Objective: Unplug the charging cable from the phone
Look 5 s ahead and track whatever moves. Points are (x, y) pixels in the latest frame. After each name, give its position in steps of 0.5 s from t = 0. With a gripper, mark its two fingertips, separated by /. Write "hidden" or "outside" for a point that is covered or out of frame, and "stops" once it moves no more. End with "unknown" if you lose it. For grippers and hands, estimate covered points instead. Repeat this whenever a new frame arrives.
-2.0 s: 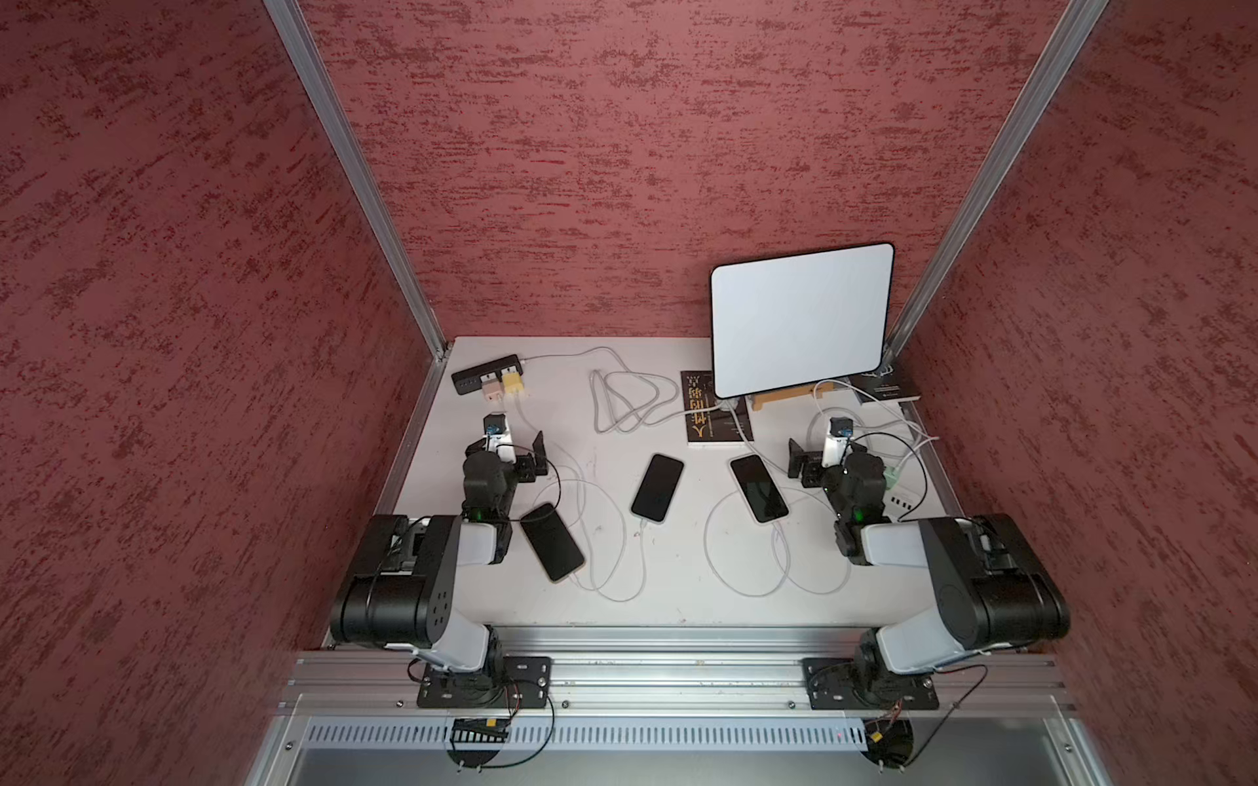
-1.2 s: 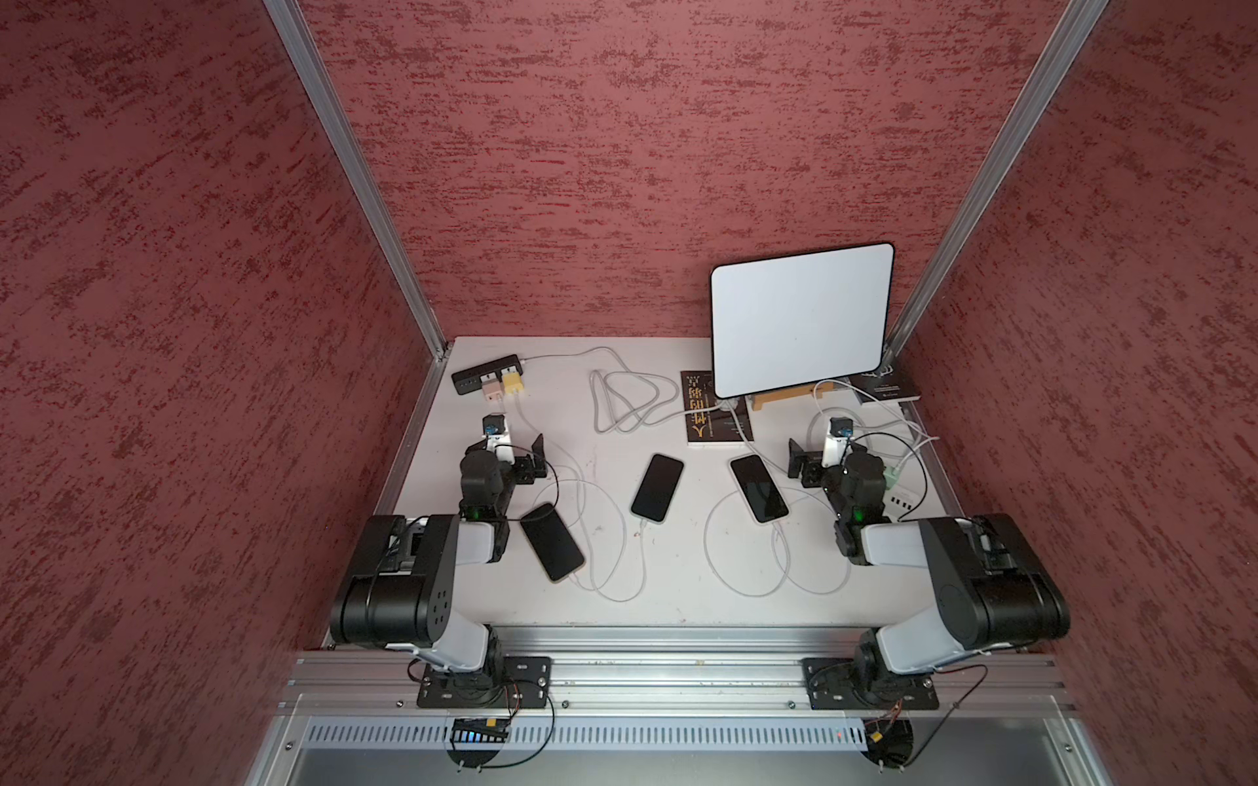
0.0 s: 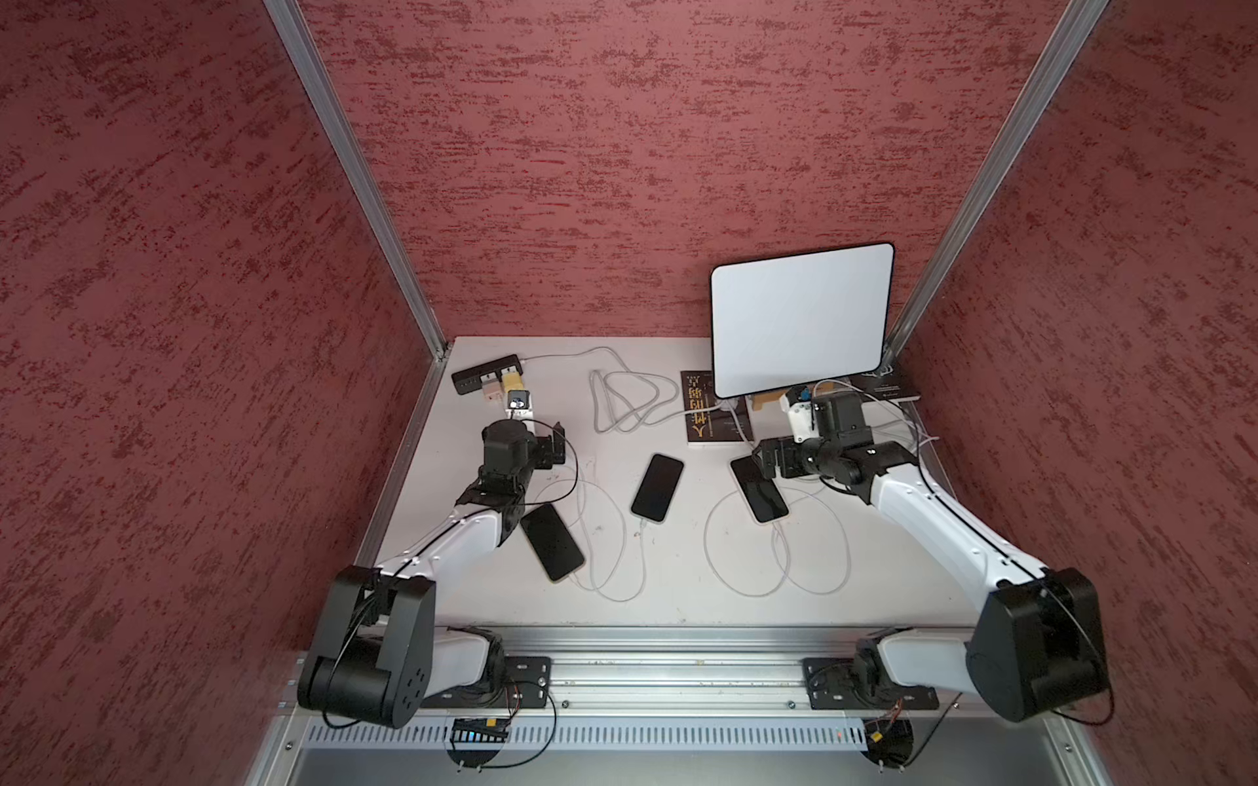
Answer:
phone in pale pink case: (759, 487) (759, 487) (759, 487) (759, 487) (759, 487) (759, 487) (743, 468) (708, 454) (690, 450) (676, 460) (674, 463)
robot's left gripper: (510, 424)/(559, 426) (509, 427)/(558, 427) (507, 430)/(556, 428) (507, 430)/(555, 427) (505, 429)/(553, 426) (499, 427)/(548, 422) (501, 423)/(550, 418) (544, 418)/(585, 423) (601, 423)/(627, 437) (648, 447)/(659, 465) (667, 462)/(674, 485)
robot's right gripper: (753, 455)/(795, 448) (739, 481)/(782, 472) (735, 479)/(776, 469) (732, 483)/(770, 473) (735, 484)/(768, 475) (735, 483)/(768, 474) (719, 457)/(751, 451) (688, 442)/(710, 437) (680, 435)/(688, 430) (667, 446)/(667, 435) (666, 453)/(663, 438)

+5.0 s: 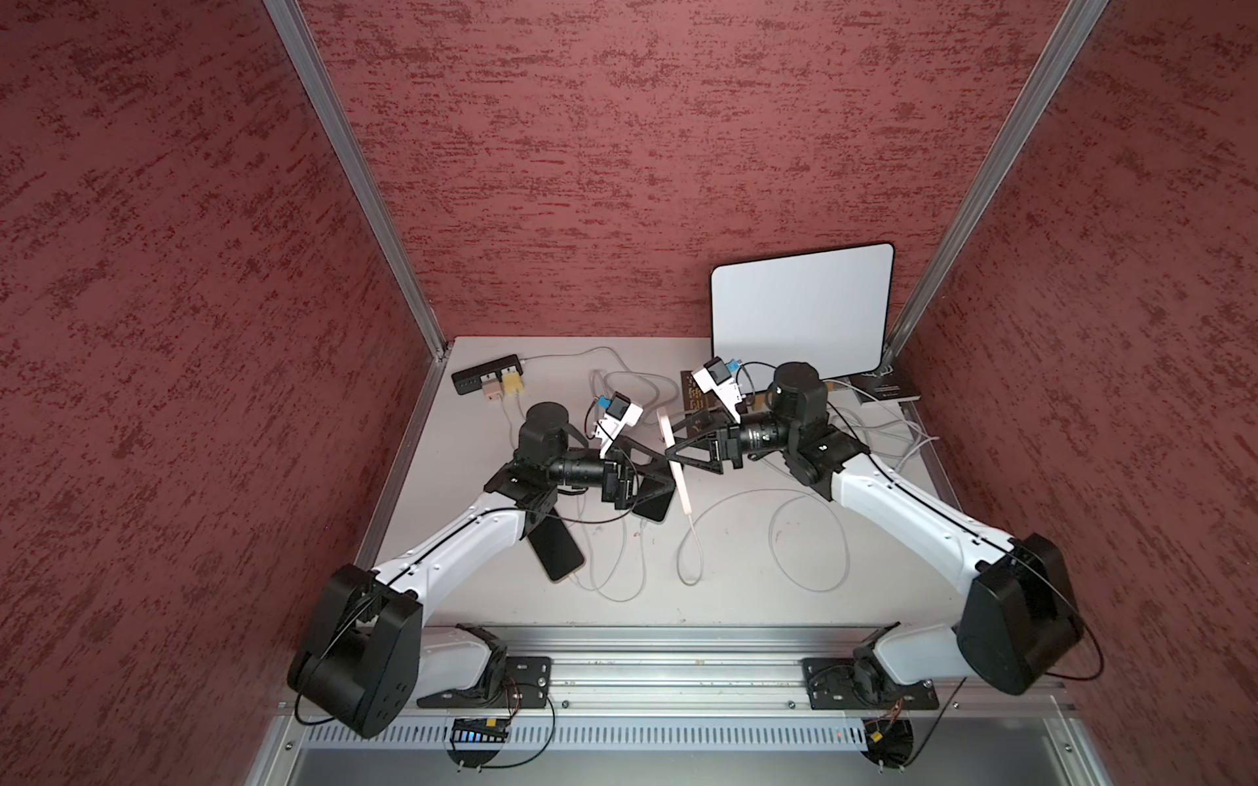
phone in pale pink case: (674, 464) (673, 465) (668, 460) (662, 458) (662, 458) (655, 459) (641, 445) (632, 437) stops
robot's left gripper: (668, 463)/(674, 486) (670, 465)/(675, 492) (672, 458)/(675, 490) (672, 456)/(676, 488) (673, 459)/(676, 483) (661, 461)/(663, 485) (646, 440)/(651, 464) (639, 429)/(645, 454) stops
robot's right gripper: (665, 453)/(662, 438) (663, 455)/(661, 438) (657, 448)/(658, 433) (653, 446)/(655, 431) (652, 446)/(653, 430) (654, 462)/(656, 439) (664, 484)/(665, 458) (657, 498)/(657, 476) (639, 501)/(640, 486) stops

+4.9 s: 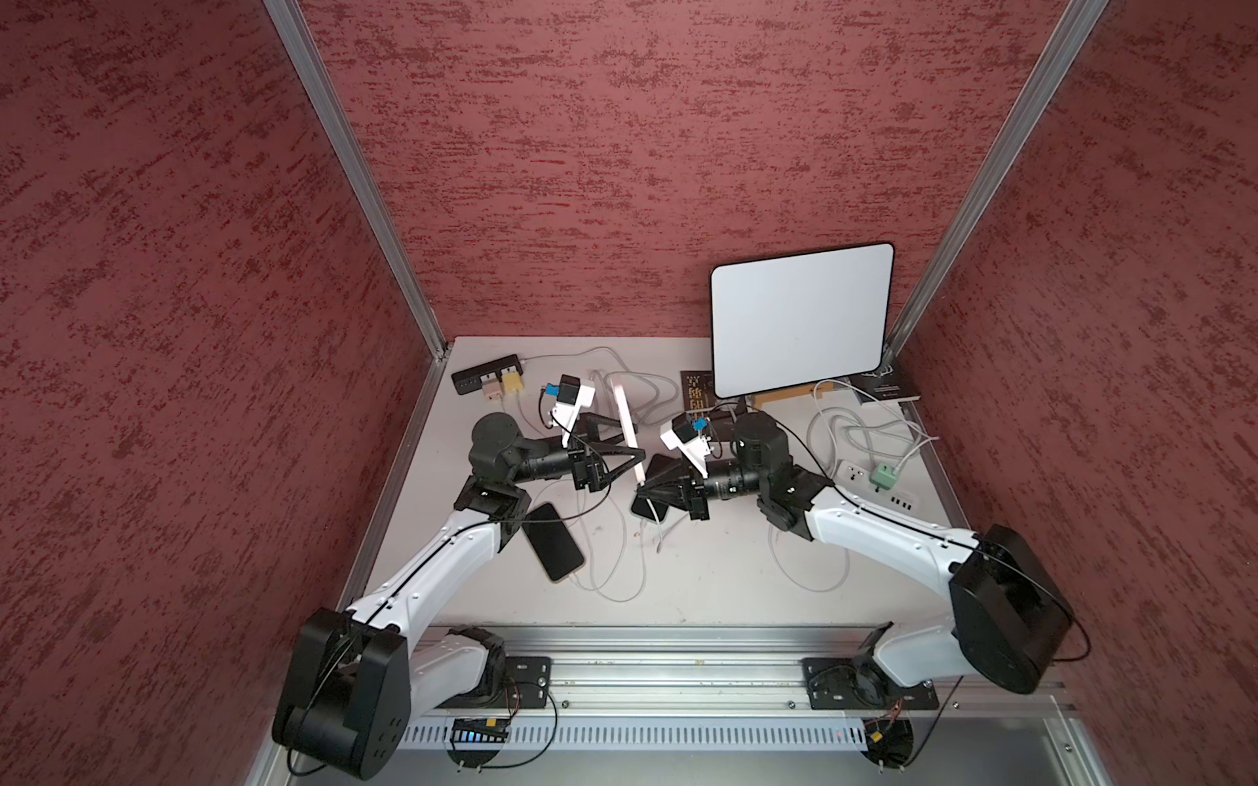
phone in pale pink case: (629, 436) (626, 432) (625, 432) (625, 434) (625, 434) (626, 439) (629, 446) (634, 455) stops
robot's left gripper: (637, 429)/(643, 453) (634, 425)/(641, 449) (634, 426)/(640, 450) (633, 429)/(640, 453) (633, 429)/(640, 453) (635, 431)/(640, 456) (641, 442)/(643, 470) (648, 451)/(648, 480) stops
robot's right gripper: (637, 493)/(637, 491) (639, 497)/(639, 494) (641, 502)/(641, 497) (650, 487)/(652, 484) (655, 487)/(667, 477) (651, 479)/(670, 459) (650, 479)/(659, 452) (649, 467)/(651, 439) (641, 459)/(645, 432) (638, 454)/(646, 427) (632, 459)/(638, 433)

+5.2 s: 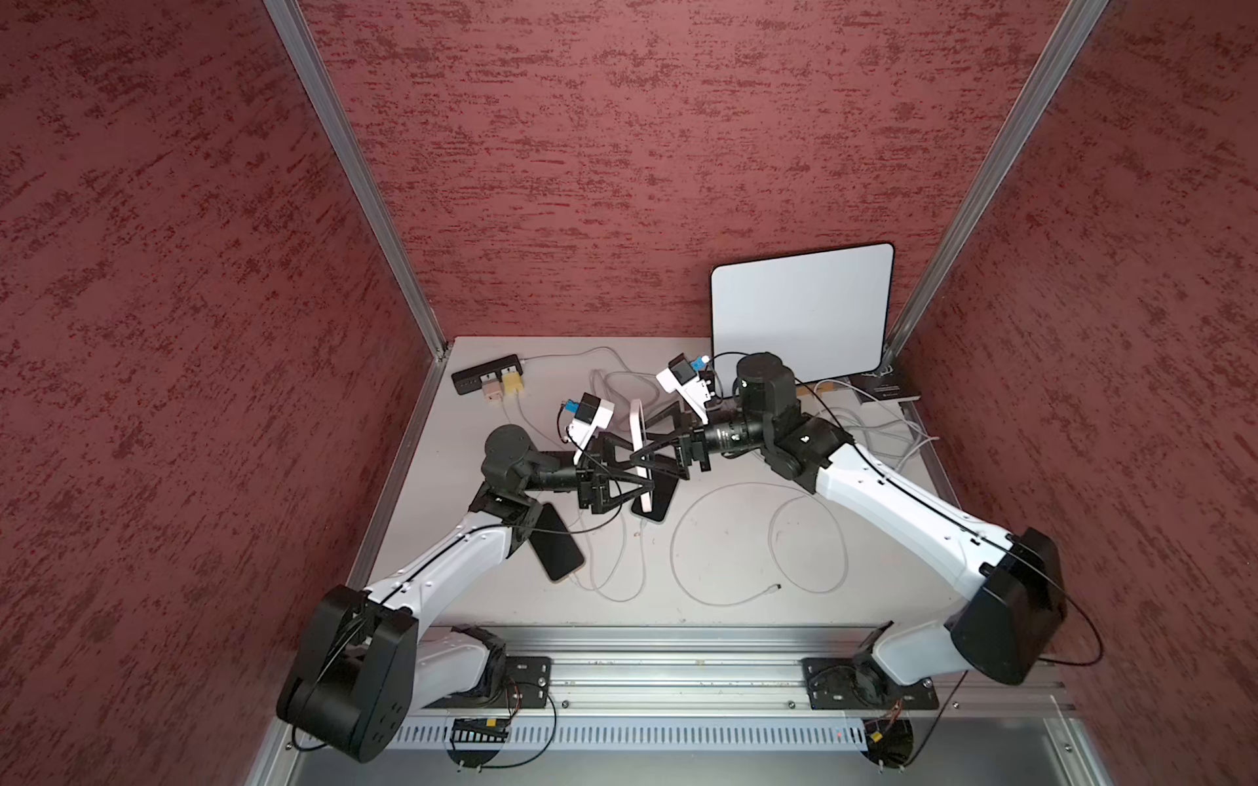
phone in pale pink case: (641, 460) (643, 460) (653, 462) (678, 468) (706, 478) (715, 491) (722, 503) stops
robot's left gripper: (654, 457)/(653, 485) (654, 457)/(653, 485) (639, 441)/(646, 477) (622, 430)/(639, 459) (618, 429)/(637, 455) (614, 433)/(636, 455) (612, 433)/(636, 453) (610, 433)/(635, 451) (608, 431)/(635, 447) (620, 428)/(656, 444) (633, 446)/(674, 461)
robot's right gripper: (632, 458)/(636, 434) (632, 457)/(635, 434) (638, 460)/(648, 439) (657, 461)/(684, 450) (684, 481)/(719, 470) (697, 496)/(732, 486) (703, 502)/(738, 492) (706, 506)/(740, 497) (702, 507)/(742, 496) (700, 484)/(744, 475) (712, 468)/(757, 462)

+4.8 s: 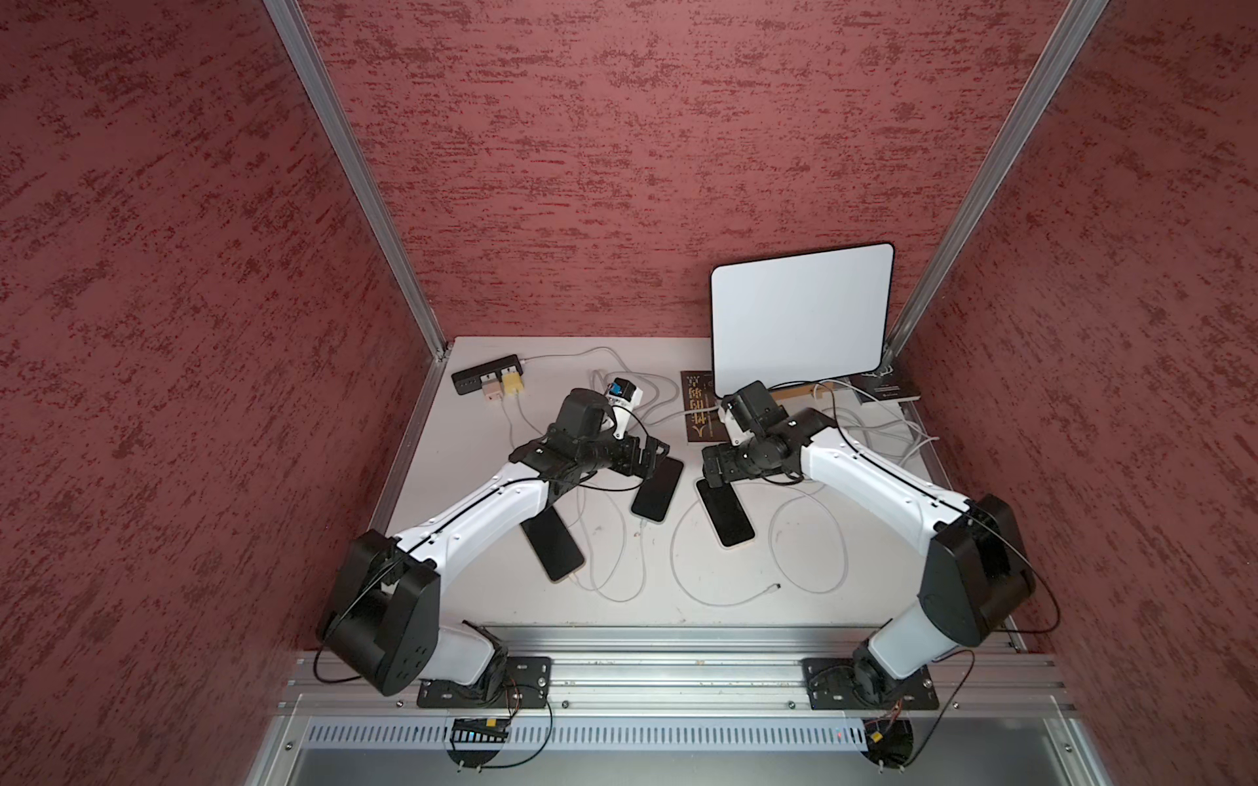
robot's left gripper: (629, 436)/(668, 450) (633, 457)/(674, 472) (638, 465)/(678, 482) (641, 470)/(680, 488) (644, 469)/(679, 487) (646, 469)/(677, 485) (637, 469)/(669, 484) (646, 443)/(665, 449) (632, 454)/(673, 468) (629, 460)/(670, 475) (629, 464)/(670, 480)

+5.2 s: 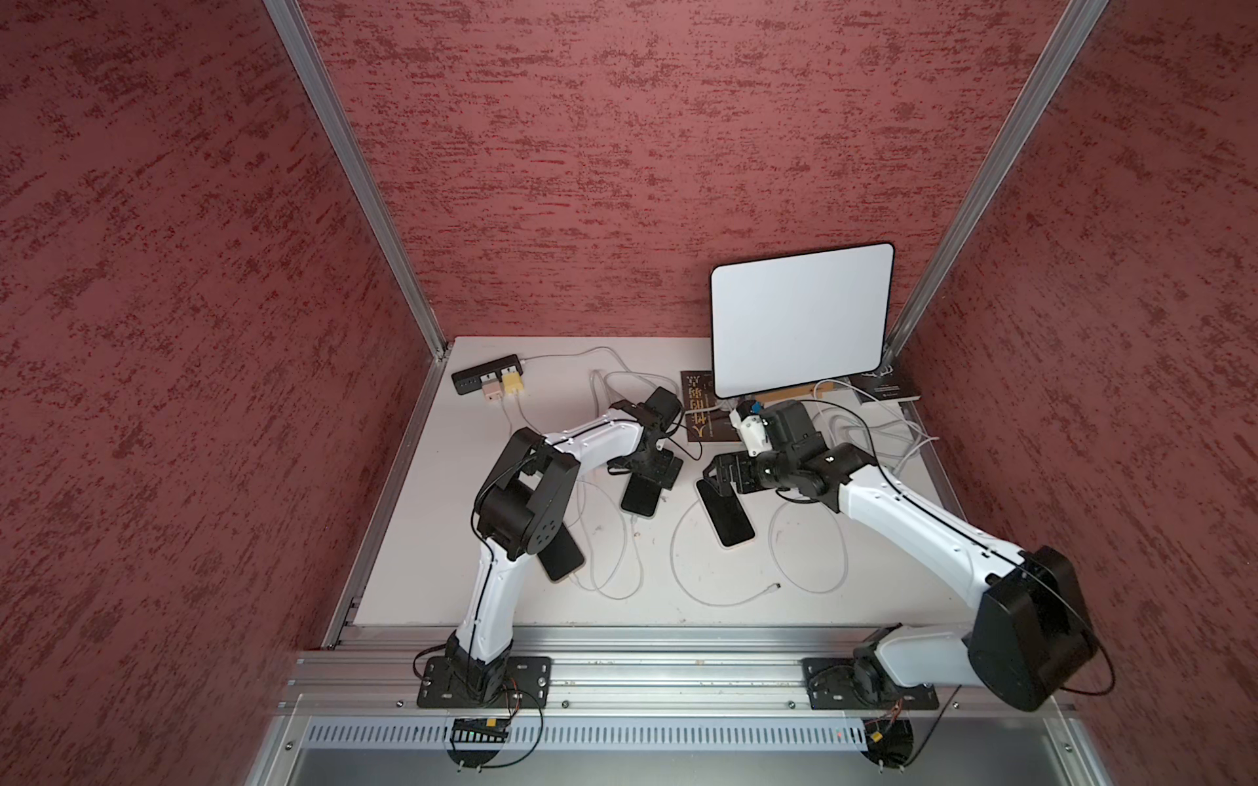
black phone: (647, 483) (645, 483) (643, 482) (647, 466) (643, 444) (634, 431) (633, 423) stops
thin white charging cable: (584, 517) (584, 517) (584, 516) (588, 510) (593, 504) (596, 498) stops
robot's left gripper: (629, 466)/(668, 482) (632, 467)/(665, 481) (630, 468)/(663, 481) (633, 446)/(667, 458) (627, 427)/(662, 436) (617, 414)/(650, 421) (618, 408)/(650, 414) stops
robot's right gripper: (705, 475)/(745, 469) (705, 475)/(746, 468) (706, 474)/(746, 468) (699, 473)/(738, 466) (689, 479)/(723, 468) (673, 489)/(702, 470) (656, 496)/(681, 478) (650, 498)/(663, 490) (651, 493)/(652, 492) stops

